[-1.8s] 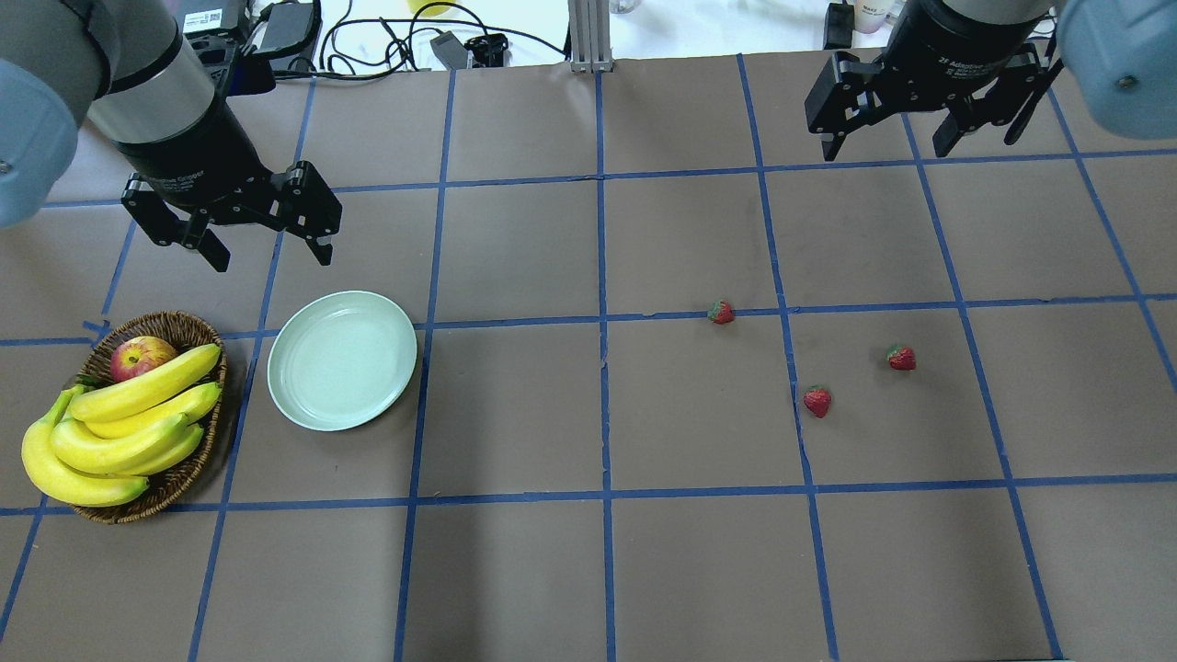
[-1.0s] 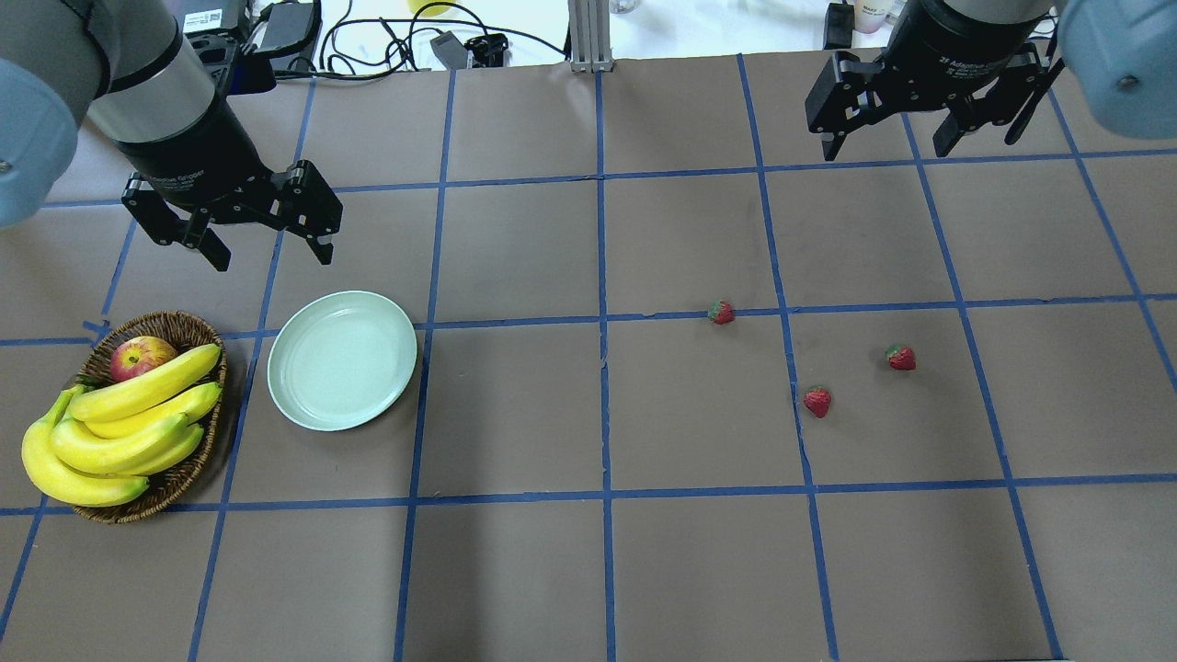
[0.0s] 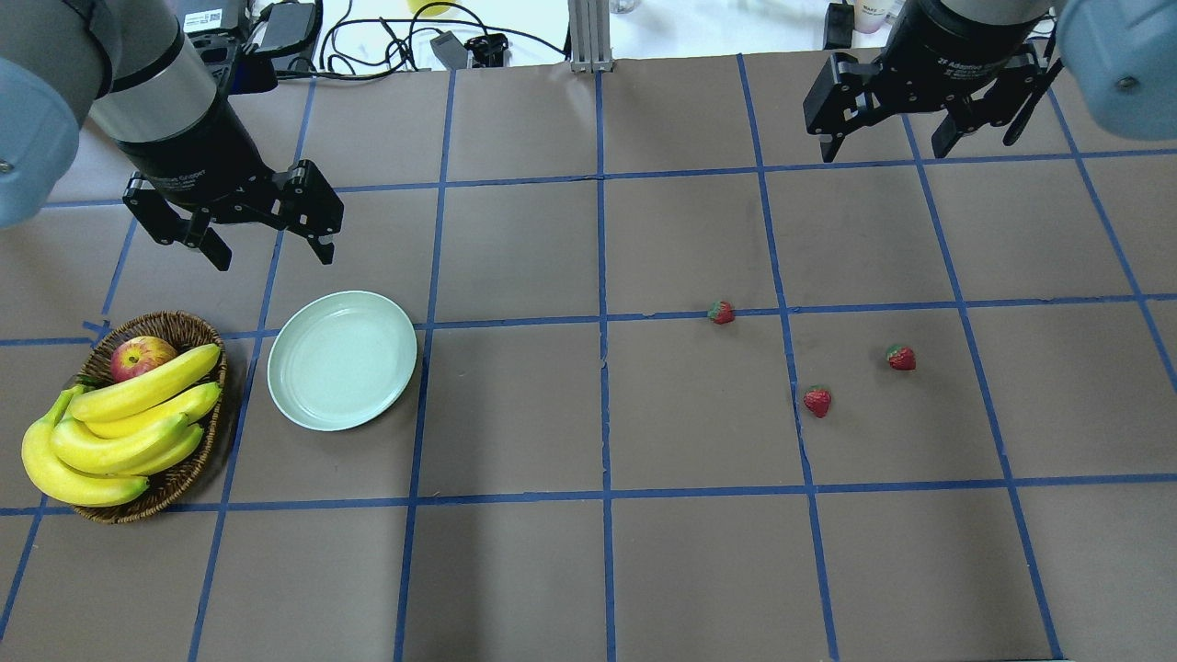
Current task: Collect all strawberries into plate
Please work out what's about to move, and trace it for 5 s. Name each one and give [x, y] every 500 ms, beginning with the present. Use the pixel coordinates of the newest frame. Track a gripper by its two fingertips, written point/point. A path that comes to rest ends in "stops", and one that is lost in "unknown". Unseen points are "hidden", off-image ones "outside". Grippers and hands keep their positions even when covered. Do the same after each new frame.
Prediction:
red strawberry: [721, 313] [721, 313] [721, 313] [721, 313] [721, 313] [719, 313] [649, 318] [558, 350] [532, 373] [508, 393] [508, 393]
robot's right gripper: [830, 152]/[933, 149] [836, 141]/[941, 136] [765, 194]/[851, 194] [700, 273]/[767, 277] [701, 303]/[759, 308] [706, 314]/[732, 317] [659, 309]/[683, 313] [541, 354]/[566, 360] [498, 380]/[525, 386] [529, 360]/[597, 369] [694, 344]/[761, 343]

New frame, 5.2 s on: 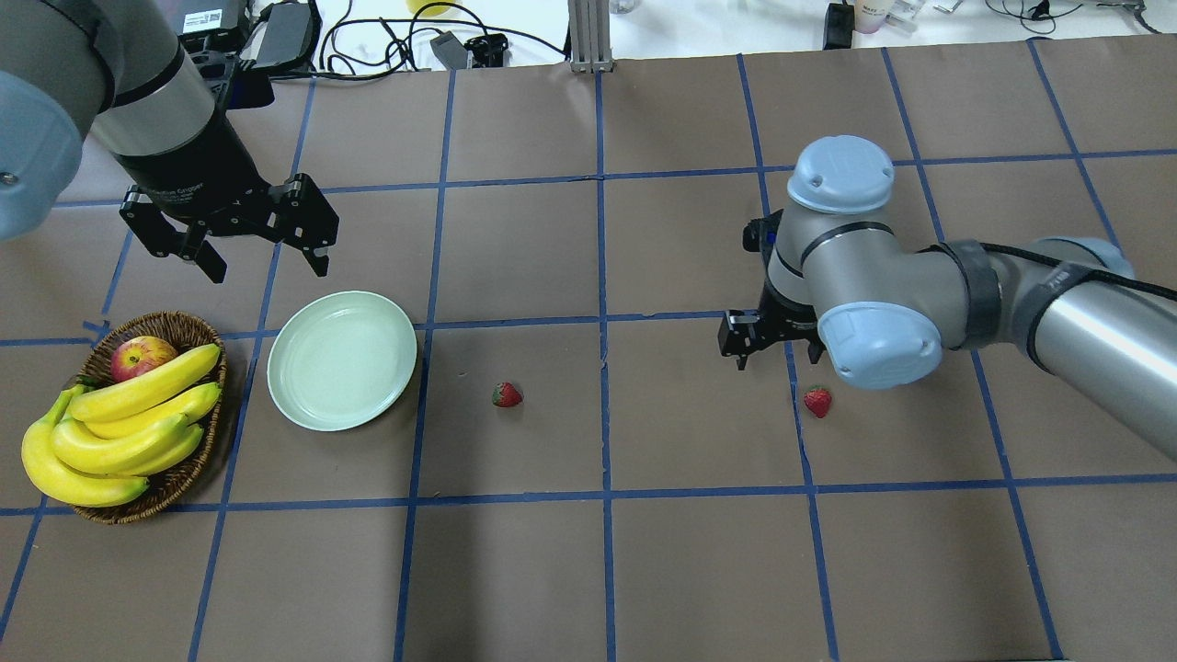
red strawberry: [816, 399] [816, 399] [815, 402] [782, 390] [647, 367] [559, 374] [539, 379] stops
red strawberry: hidden hidden hidden hidden [899, 357] hidden hidden hidden [899, 357] [857, 355] [791, 351]
robot's right gripper: [739, 360]/[806, 355] [783, 393]/[844, 385] [798, 409]/[831, 402] [792, 396]/[816, 393] [636, 368]/[659, 372] [534, 366]/[557, 373] [551, 353]/[615, 361] [728, 299]/[798, 299] [867, 330]/[929, 317] [886, 360]/[932, 349] [892, 359]/[914, 354]

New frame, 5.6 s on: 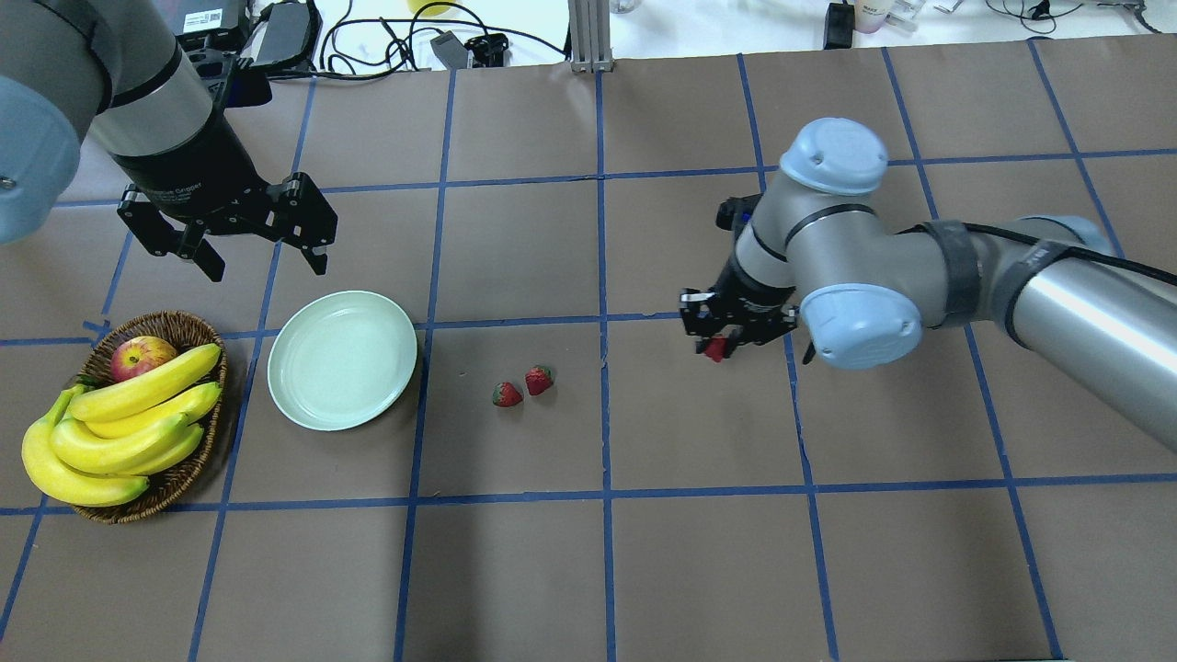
red strawberry: [715, 348] [582, 372] [552, 422] [527, 444] [517, 465] [513, 474] stops
robot's left gripper: [226, 276]/[320, 269] [227, 277]/[321, 270] [226, 267]/[321, 260] [229, 269]/[323, 262] [237, 283]/[329, 276] [275, 301]/[360, 295] [371, 311]/[447, 313] [450, 333]/[516, 342] [488, 358]/[547, 373] [497, 377]/[548, 390] [507, 382]/[542, 392]
robot's right gripper: [707, 346]/[730, 349] [560, 367]/[582, 375] [540, 401]/[575, 414] [582, 339]/[650, 356] [675, 239]/[755, 252] [734, 166]/[837, 166] [766, 147]/[871, 137] [797, 118]/[903, 112] [796, 134]/[901, 127] [797, 181]/[897, 175] [806, 181]/[908, 174]

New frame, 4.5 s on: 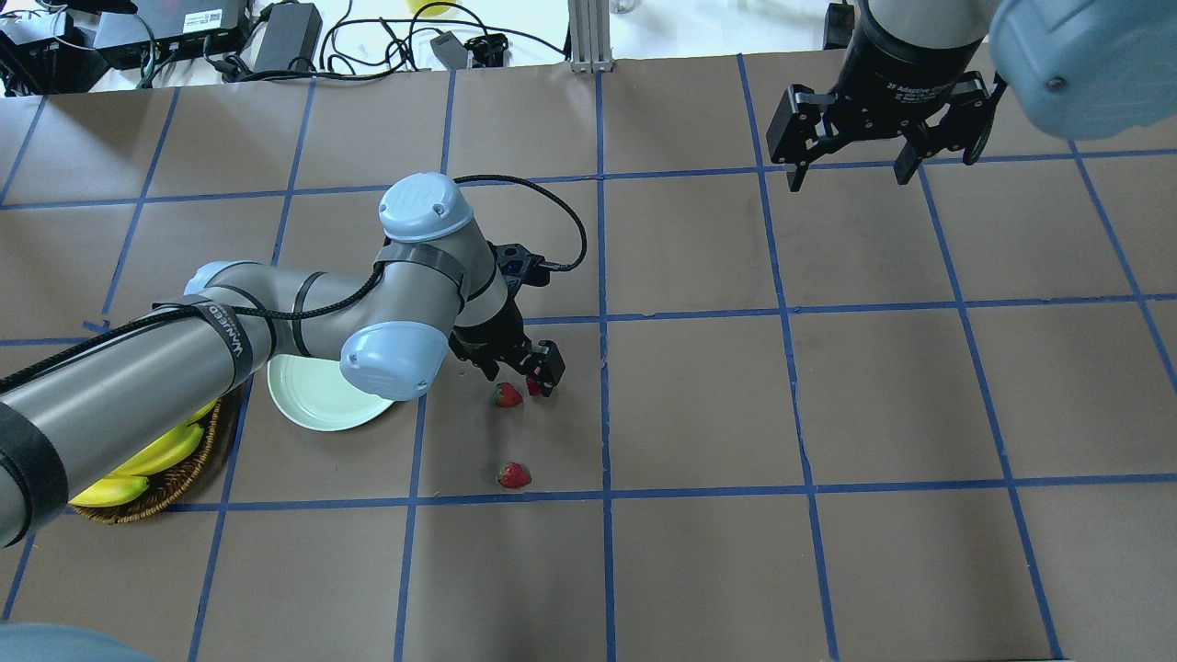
red strawberry: [539, 379] [539, 379] [539, 379] [539, 381] [533, 375] [528, 341] [433, 303] [350, 324] [317, 361] [330, 369] [345, 361]
robot's left gripper: [496, 376]/[548, 390] [506, 382]/[543, 392] [510, 383]/[542, 391] [513, 380]/[548, 389] [522, 378]/[546, 384] [519, 341]/[539, 346] [438, 278]/[459, 283] [337, 325]/[356, 330] [299, 359]/[319, 365] [297, 330]/[353, 341] [412, 340]/[476, 333]

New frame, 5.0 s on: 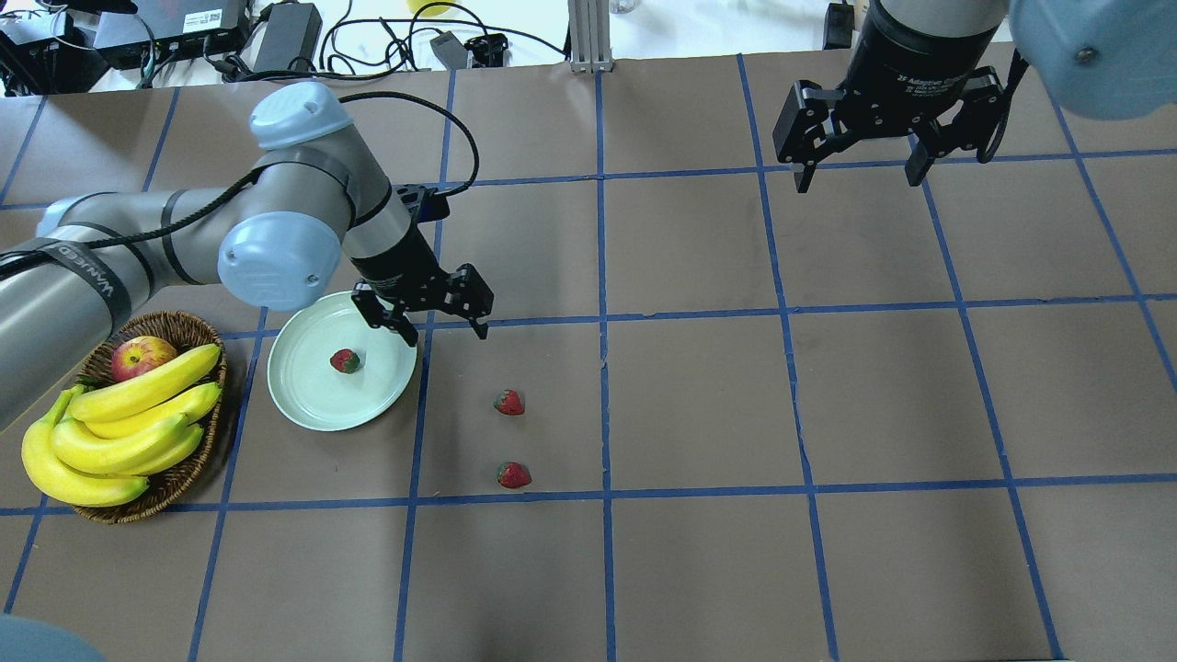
red strawberry: [511, 403] [511, 403] [511, 403] [511, 403] [515, 396] [517, 397] [517, 397] [517, 397] [519, 398] [501, 388] [444, 358]
robot's left gripper: [415, 341]/[479, 334] [476, 388]/[539, 378] [488, 412]/[540, 405] [496, 417]/[536, 412] [516, 393]/[516, 393] [506, 356]/[513, 355] [483, 367]/[539, 348] [486, 387]/[545, 365] [498, 394]/[539, 379] [510, 393]/[530, 385] [476, 331]/[496, 325]

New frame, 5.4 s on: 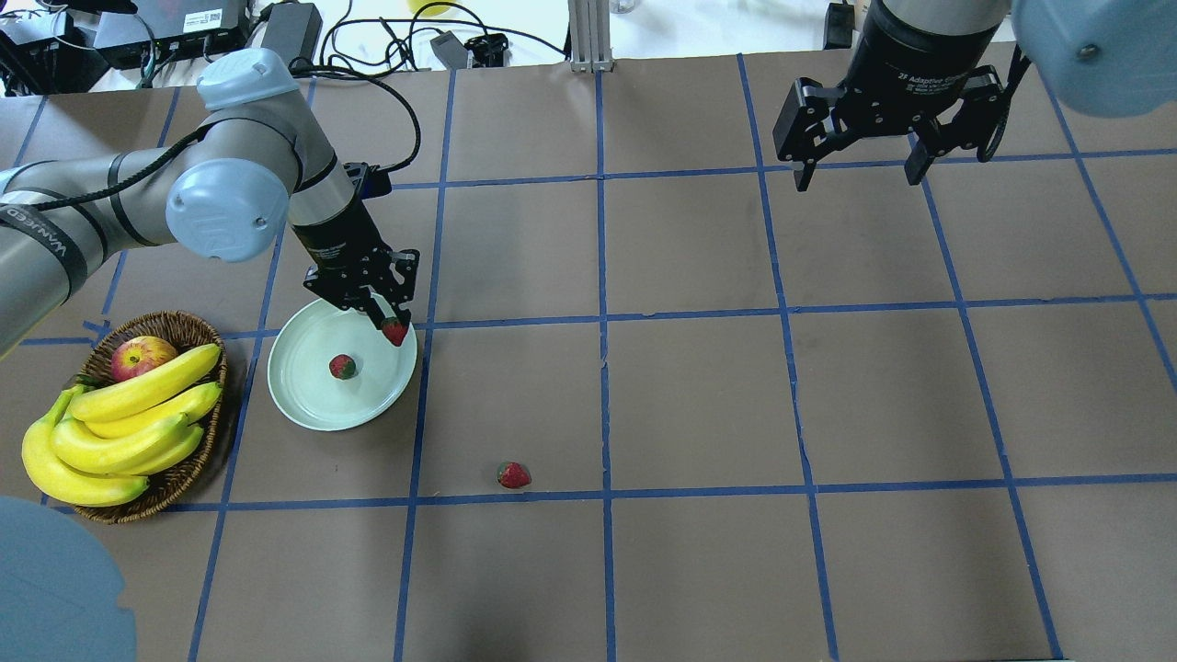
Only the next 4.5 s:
red strawberry: [394, 331] [362, 359] [368, 331] hidden hidden hidden [371, 318] hidden hidden [371, 318]
red strawberry: [513, 474] [513, 474] [513, 474] [513, 474] [513, 474] [515, 474] [523, 469] [528, 438] [497, 385] [478, 351]
robot's left gripper: [385, 325]/[406, 322] [350, 354]/[371, 353] [339, 347]/[383, 343] [411, 365]/[478, 352] [480, 444]/[550, 436] [488, 483]/[557, 478] [508, 493]/[546, 492] [526, 460]/[527, 460] [516, 416]/[517, 416] [431, 346]/[432, 346]

